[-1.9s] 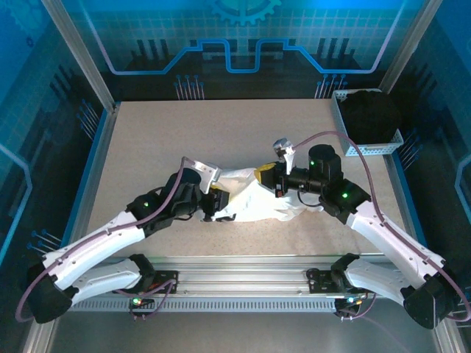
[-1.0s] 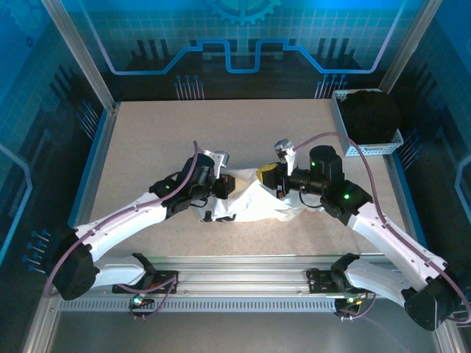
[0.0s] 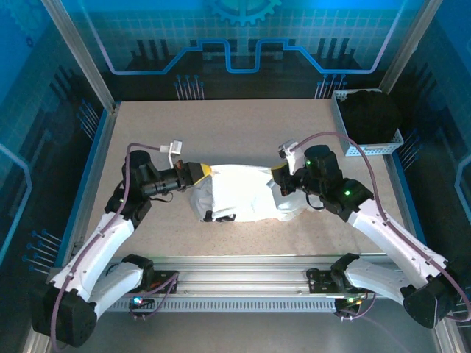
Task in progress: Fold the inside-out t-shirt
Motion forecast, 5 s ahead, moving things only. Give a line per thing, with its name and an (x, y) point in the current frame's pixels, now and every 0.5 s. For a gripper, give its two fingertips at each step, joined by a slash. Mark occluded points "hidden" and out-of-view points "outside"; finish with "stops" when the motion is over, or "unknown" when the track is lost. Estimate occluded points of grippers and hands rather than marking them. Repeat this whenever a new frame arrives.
white t-shirt with black print: (253, 193) (253, 196) (253, 197) (254, 197) (254, 197) (255, 197) (255, 197) (255, 197) (255, 196) (252, 189) (249, 164)
robot's left gripper: (210, 169)/(210, 169) (214, 183)/(214, 183) (219, 179)/(219, 179) (218, 179)/(218, 179) (218, 180)/(218, 180) (202, 171)/(210, 176) (225, 173)/(232, 196) (235, 174)/(237, 184) (228, 168)/(228, 168) (211, 165)/(211, 165) (154, 111)/(155, 111)
robot's right gripper: (273, 170)/(273, 170) (273, 175)/(273, 175) (247, 192)/(259, 174) (232, 190)/(241, 171) (230, 182)/(231, 181) (239, 180)/(239, 180) (242, 180)/(242, 180) (242, 181)/(242, 181) (267, 167)/(285, 159) (281, 176)/(288, 175) (325, 110)/(325, 110)

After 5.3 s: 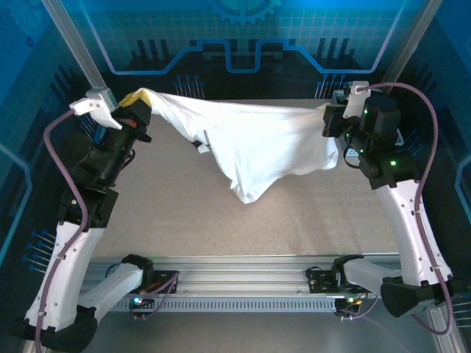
white t-shirt with black print: (249, 140) (227, 175) (224, 187) (232, 180) (234, 169) (232, 182) (231, 189) (230, 189) (230, 190) stops
robot's left gripper: (143, 92)/(143, 92) (163, 112)/(163, 112) (169, 128)/(169, 128) (168, 129)/(169, 129) (149, 122)/(149, 122) (156, 142)/(156, 142) (160, 147)/(160, 147) (161, 148)/(161, 148) (160, 151)/(160, 151) stops
robot's right gripper: (329, 108)/(329, 108) (285, 134)/(297, 134) (284, 194)/(297, 194) (288, 192)/(288, 192) (325, 141)/(325, 141) (286, 158)/(286, 158) (284, 170)/(293, 170) (279, 190)/(283, 190) (283, 188)/(285, 187) (285, 214)/(296, 213) (284, 209)/(289, 209)

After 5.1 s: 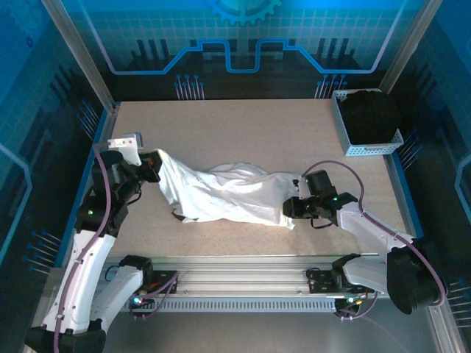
white t-shirt with black print: (230, 193) (231, 193) (225, 180) (221, 159) (218, 138) (214, 127) (214, 174) (224, 169) (219, 171) stops
robot's left gripper: (157, 152)/(157, 152) (157, 152)/(157, 152) (141, 135)/(141, 135) (62, 70)/(62, 70) (116, 67)/(116, 67) (71, 77)/(72, 77) (35, 74)/(35, 74) (141, 52)/(142, 52) (169, 99)/(183, 94) (251, 191)/(261, 203) (261, 212)/(266, 223)
robot's right gripper: (284, 209)/(288, 209) (293, 198)/(293, 198) (307, 155)/(307, 155) (361, 98)/(361, 98) (330, 97)/(330, 97) (368, 102)/(368, 102) (408, 118)/(408, 118) (339, 84)/(339, 84) (304, 111)/(316, 111) (300, 198)/(314, 199) (301, 191)/(305, 192)

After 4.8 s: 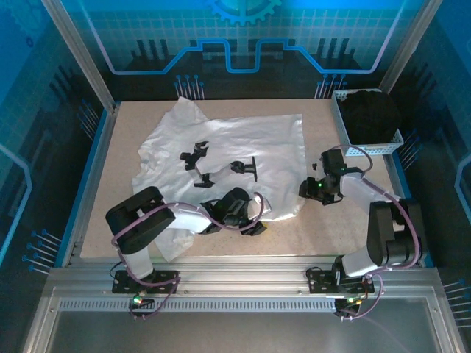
robot's left gripper: (260, 211)/(265, 225) (265, 215)/(265, 215) (260, 213)/(260, 213) (262, 213)/(262, 213) (261, 215)/(261, 215) (262, 214)/(262, 214) (262, 214)/(263, 215) (262, 215)/(263, 215) (258, 213)/(258, 213) (251, 215)/(251, 215) (250, 216)/(250, 216)
robot's right gripper: (302, 194)/(310, 196) (304, 177)/(304, 177) (293, 163)/(297, 163) (293, 186)/(301, 188) (286, 189)/(292, 190) (296, 186)/(297, 186) (287, 177)/(291, 177) (298, 194)/(306, 194) (303, 195)/(303, 195) (295, 196)/(302, 196) (288, 202)/(294, 201)

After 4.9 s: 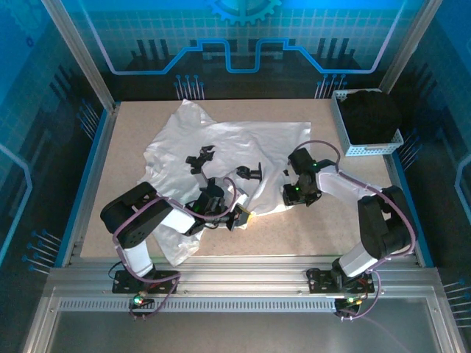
robot's left gripper: (250, 216)/(250, 216) (250, 216)/(250, 216) (250, 216)/(250, 216) (250, 216)/(250, 216) (250, 216)/(250, 216) (251, 215)/(251, 215) (250, 213)/(250, 213) (248, 212)/(248, 212) (257, 226)/(257, 226) stops
robot's right gripper: (288, 202)/(294, 201) (282, 204)/(289, 202) (284, 207)/(288, 206) (297, 198)/(298, 197) (290, 200)/(299, 199) (296, 200)/(297, 200) (290, 192)/(290, 192) (293, 196)/(293, 196) (303, 203)/(310, 204) (299, 212)/(309, 214) (296, 207)/(306, 212)

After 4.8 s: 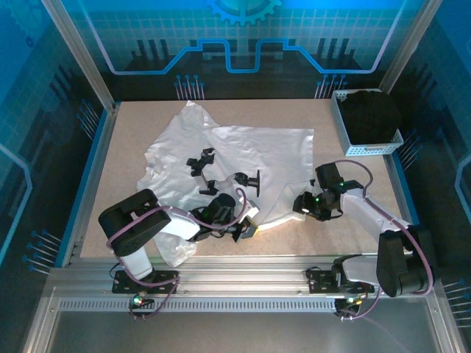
white t-shirt with black print: (222, 180) (222, 180) (222, 180) (222, 180) (222, 179) (222, 175) (226, 170) (230, 163) (231, 162) (231, 162) (229, 154)
robot's left gripper: (257, 230)/(258, 230) (258, 229)/(258, 230) (258, 230)/(258, 230) (258, 230)/(258, 230) (259, 226)/(262, 229) (216, 194)/(229, 193) (212, 179)/(225, 174) (216, 162)/(231, 158) (186, 230)/(204, 230) (196, 233)/(203, 234) (188, 199)/(188, 199)
robot's right gripper: (296, 210)/(307, 214) (296, 205)/(306, 210) (299, 204)/(303, 206) (299, 206)/(306, 209) (305, 205)/(305, 205) (322, 178)/(322, 178) (322, 175)/(322, 175) (326, 166)/(326, 166) (313, 171)/(313, 171) stops

